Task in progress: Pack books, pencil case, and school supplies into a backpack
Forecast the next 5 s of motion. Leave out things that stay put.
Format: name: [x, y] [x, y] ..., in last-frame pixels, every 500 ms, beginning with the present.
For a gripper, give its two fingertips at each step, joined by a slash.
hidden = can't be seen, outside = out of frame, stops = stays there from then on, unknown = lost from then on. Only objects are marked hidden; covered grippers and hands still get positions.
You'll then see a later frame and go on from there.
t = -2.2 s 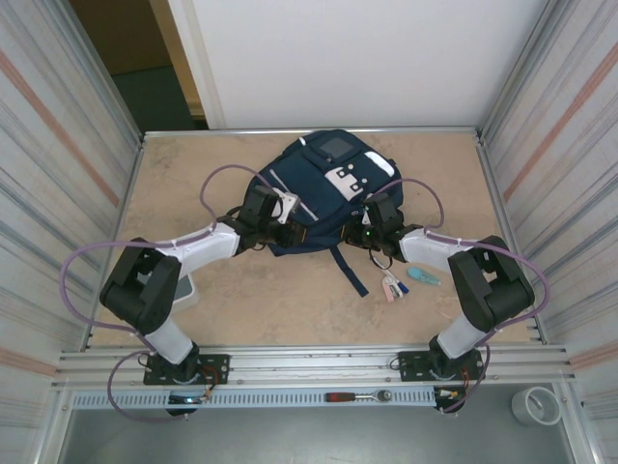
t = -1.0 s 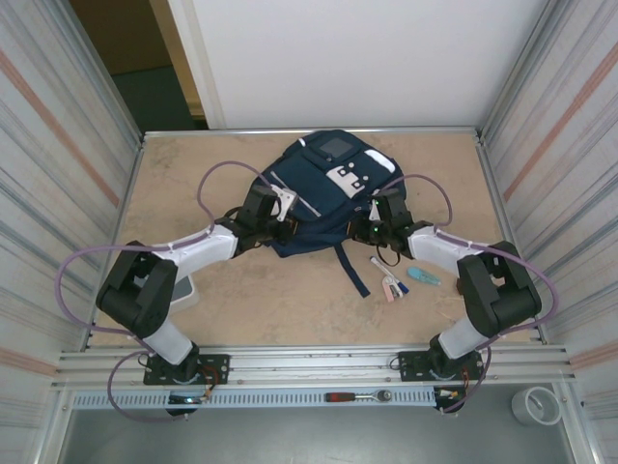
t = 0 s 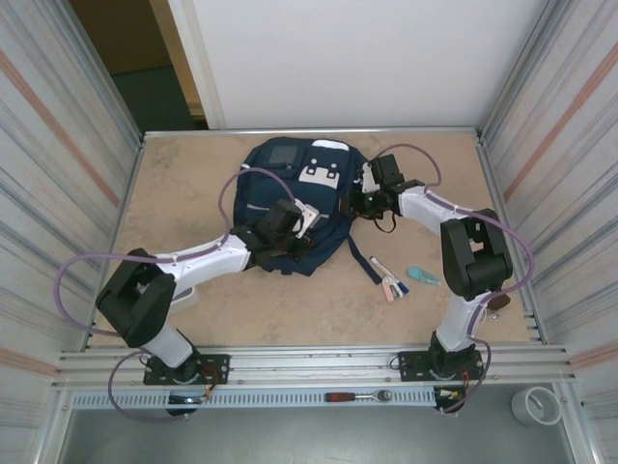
navy blue backpack: [298, 202] [297, 201] [296, 201] [295, 200] [280, 201] stops
white marker with blue cap: [389, 275] [393, 271] [397, 268] [401, 265] stops
left gripper: [311, 244]/[303, 255] [304, 244]/[297, 254] [297, 244]/[290, 253] [291, 244]/[284, 252] [299, 244]/[292, 254] [297, 243]/[291, 253] [296, 244]/[290, 253] [297, 248]/[292, 258] [286, 249]/[281, 261] [268, 243]/[266, 256] [276, 237]/[271, 250]
right gripper: [341, 199]/[339, 212] [341, 204]/[339, 217] [340, 209]/[338, 222] [340, 215]/[338, 227] [325, 228]/[324, 242] [327, 232]/[326, 246] [334, 229]/[333, 242] [334, 228]/[332, 241] [336, 228]/[334, 241] [337, 227]/[335, 240] [340, 222]/[338, 236]

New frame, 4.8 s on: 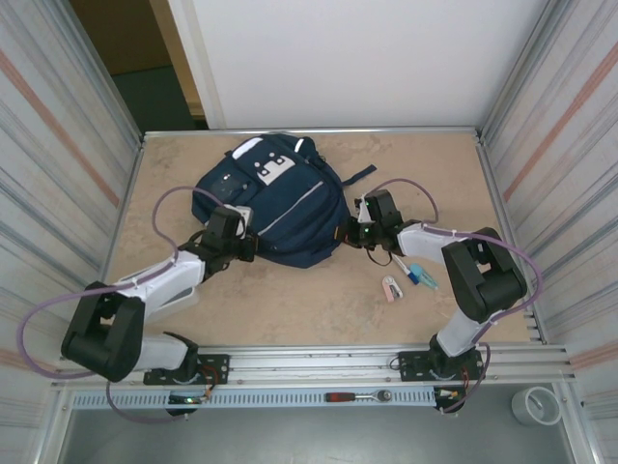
white marker with blue cap: [401, 265] [401, 265] [401, 265] [401, 265] [401, 265] [398, 266] [388, 268] [381, 256] [338, 221] [289, 207] hidden
small pink stapler: [391, 288] [391, 288] [391, 288] [391, 288] [391, 288] [388, 288] [377, 286] stops
left gripper: [259, 240]/[257, 252] [301, 233]/[293, 247] [309, 229]/[300, 243] [308, 226]/[300, 238] [305, 219]/[297, 230] [298, 208]/[291, 221] [295, 205]/[289, 217] [293, 202]/[287, 214] [285, 190]/[282, 203] stops
right gripper: [337, 226]/[335, 240] [343, 215]/[342, 229] [349, 216]/[347, 230] [355, 220]/[353, 234] [366, 229]/[364, 243] [381, 242]/[380, 252] [379, 245]/[386, 248] [378, 234]/[382, 237] [344, 194]/[340, 204] [302, 180]/[296, 192] [318, 203]/[316, 215]

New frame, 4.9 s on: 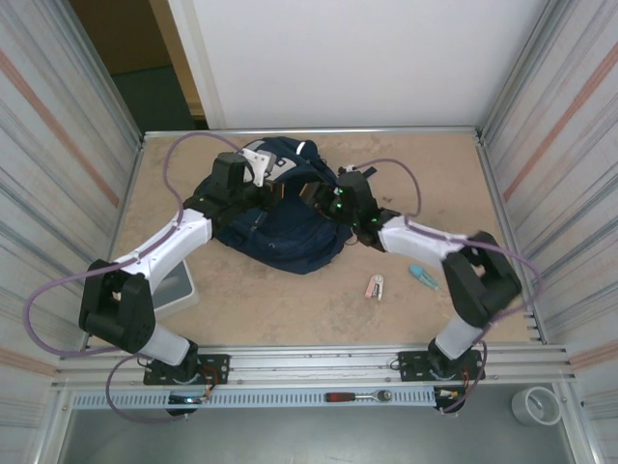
small pink stapler: [375, 286] [375, 286] hidden [305, 219] [294, 209] [286, 203] stops
teal highlighter: [423, 276] hidden hidden [423, 276] [423, 276] [423, 276] [419, 277] [412, 280] [403, 282] [386, 267] [317, 205]
right gripper: [306, 184]/[299, 197] [351, 258]/[361, 264] [362, 285]/[373, 288] [317, 232]/[317, 244] [295, 196]/[290, 211] [331, 197]/[327, 212] [373, 222]/[371, 235] [383, 250]/[389, 259] [391, 276]/[403, 282] [379, 264]/[386, 270] [313, 197]/[310, 211]

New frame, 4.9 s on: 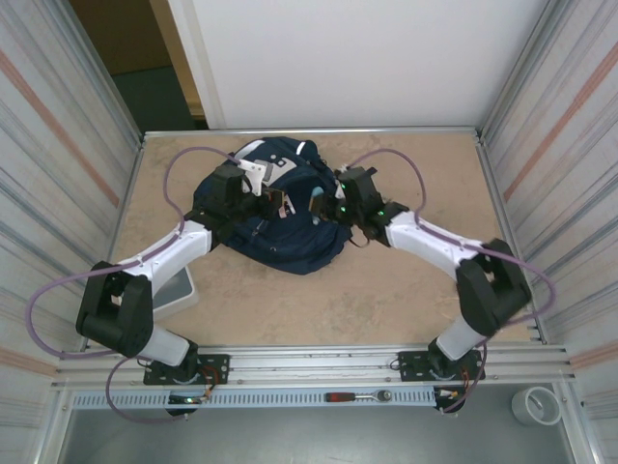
left gripper: [284, 191]/[282, 206] [287, 194]/[285, 208] [291, 196]/[289, 211] [314, 219]/[312, 234] [269, 194]/[270, 209] [265, 212]/[266, 225] [291, 229]/[291, 244] stops
right gripper: [312, 196]/[309, 211] [317, 201]/[314, 215] [323, 205]/[320, 219] [347, 205]/[344, 219] [316, 217]/[314, 232] [310, 217]/[308, 231] [328, 197]/[327, 211] [319, 219]/[319, 233] [307, 248]/[309, 261] stops

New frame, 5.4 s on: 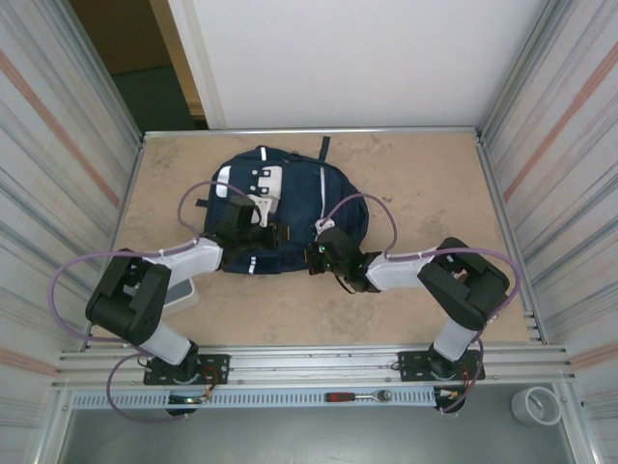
navy blue backpack: [284, 211] [284, 211] [284, 212] [284, 213] [283, 213] [283, 213] [282, 213] [279, 214] [275, 217] stops
left gripper: [289, 226]/[289, 240] [286, 226]/[286, 240] [293, 227]/[290, 242] [299, 229]/[294, 245] [300, 235]/[294, 249] [302, 241]/[294, 254] [302, 240]/[295, 253] [302, 237]/[296, 250] [303, 243]/[297, 256] [303, 243]/[295, 255] [294, 239]/[287, 252]
right gripper: [305, 250]/[308, 263] [325, 245]/[327, 257] [325, 239]/[327, 252] [326, 234]/[327, 248] [327, 231]/[328, 246] [329, 229]/[329, 244] [331, 222]/[331, 237] [329, 216]/[329, 231] [316, 224]/[317, 239] [313, 228]/[314, 243] [323, 218]/[324, 234]

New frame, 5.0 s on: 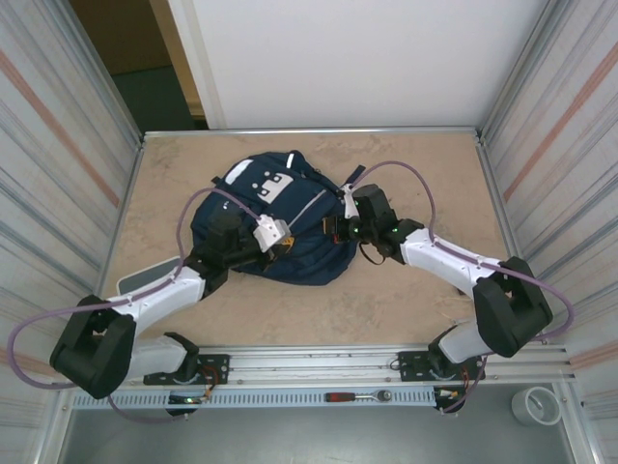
navy blue backpack: [275, 218] [274, 217] [273, 220] [273, 222] [274, 222] [270, 226] [267, 229] stops
left gripper: [294, 239]/[287, 252] [295, 243]/[289, 256] [298, 238]/[291, 252] [295, 235]/[288, 249] [292, 236]/[286, 251] [299, 240]/[292, 253] [303, 241]/[296, 255] [305, 242]/[298, 255] [307, 243]/[299, 256] [304, 239]/[296, 252] [301, 240]/[293, 253]
right gripper: [323, 218]/[324, 234] [319, 221]/[320, 237] [312, 227]/[314, 243] [318, 224]/[319, 239] [325, 219]/[325, 235] [314, 228]/[314, 243] [309, 230]/[310, 246] [312, 227]/[313, 243] [316, 224]/[317, 240] stops

